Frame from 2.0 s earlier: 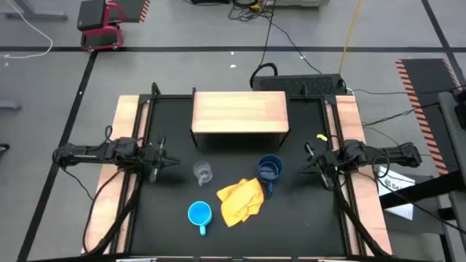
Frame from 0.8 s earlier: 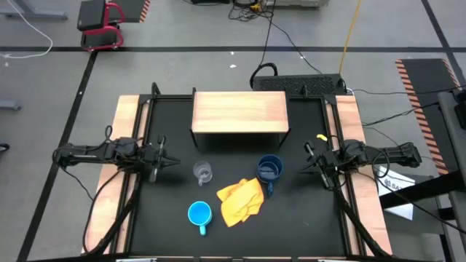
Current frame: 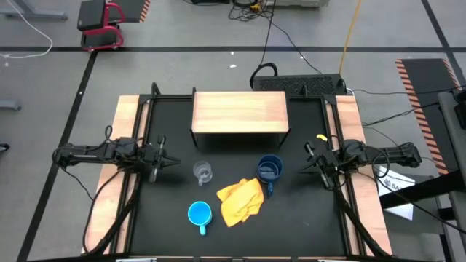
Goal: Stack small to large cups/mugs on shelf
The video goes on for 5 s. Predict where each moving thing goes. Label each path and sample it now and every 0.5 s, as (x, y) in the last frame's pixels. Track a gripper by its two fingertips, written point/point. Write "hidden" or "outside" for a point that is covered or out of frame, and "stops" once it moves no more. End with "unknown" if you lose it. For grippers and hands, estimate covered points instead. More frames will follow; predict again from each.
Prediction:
left gripper: (181, 162)/(181, 161) (181, 162)/(181, 161) (181, 162)/(181, 161) (180, 160)/(180, 159) (179, 159)/(179, 158) (178, 160)/(178, 158) (177, 159)/(177, 158) (178, 154)/(178, 153) (179, 145)/(179, 143) (187, 140)/(187, 139) (189, 138)/(189, 137)
right gripper: (299, 172)/(299, 171) (299, 172)/(299, 171) (299, 172)/(299, 171) (298, 172)/(298, 171) (297, 172)/(297, 170) (298, 172)/(298, 170) (298, 171)/(298, 169) (296, 167)/(296, 165) (294, 164)/(294, 163) stops

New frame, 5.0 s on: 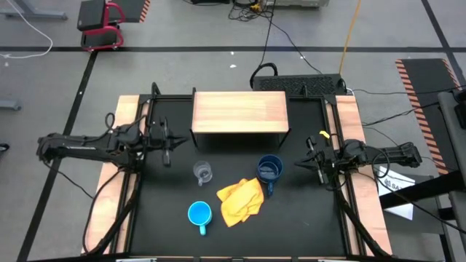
left gripper: (189, 138)/(189, 137) (190, 138)/(190, 136) (187, 139)/(187, 137) (192, 145)/(192, 144) (198, 151)/(198, 150) (200, 158)/(201, 157) (202, 165)/(203, 164) (203, 166)/(204, 164) (203, 167)/(205, 165) (202, 168)/(205, 164) (201, 169)/(208, 161)

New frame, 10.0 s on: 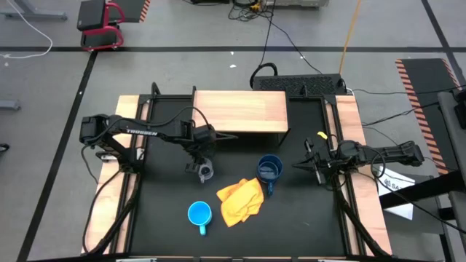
clear plastic cup: (204, 169) (204, 169) (202, 164) (193, 159) (190, 156) (188, 154) (188, 149) (192, 142) (195, 138) (197, 132) (194, 115)
left gripper: (204, 164)/(207, 157) (204, 162)/(205, 159) (202, 155)/(204, 153) (191, 148)/(192, 146) (187, 145)/(187, 143) (184, 144)/(184, 141) (183, 140)/(183, 138) (184, 134)/(184, 131) (187, 130)/(186, 128) (187, 125)/(187, 123) (184, 109)/(183, 107)

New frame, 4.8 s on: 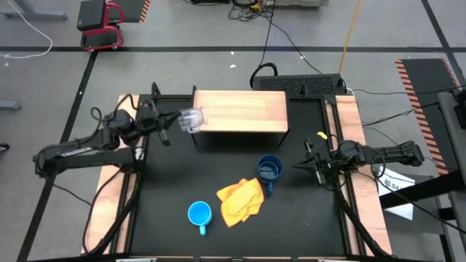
clear plastic cup: (192, 119) (197, 108) (201, 96) (200, 85) (205, 81) (206, 88) (205, 97) (205, 104) (206, 109) (206, 112) (206, 115)
left gripper: (182, 114)/(181, 112) (187, 101)/(186, 99) (191, 88)/(191, 86) (190, 78)/(190, 76) (195, 71)/(195, 69) (199, 77)/(200, 75) (203, 86)/(203, 84) (204, 93)/(205, 91) (205, 98)/(206, 95) (206, 101)/(206, 99) (206, 103)/(207, 101)

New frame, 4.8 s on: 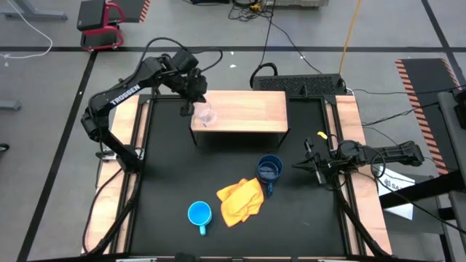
left gripper: (205, 103)/(206, 100) (207, 105)/(208, 102) (209, 106)/(210, 104) (211, 105)/(211, 103) (211, 105)/(213, 102) (211, 105)/(213, 102) (210, 108)/(215, 100) (213, 107)/(216, 98) (214, 107)/(217, 98) (215, 106)/(218, 97) (219, 104)/(221, 94)

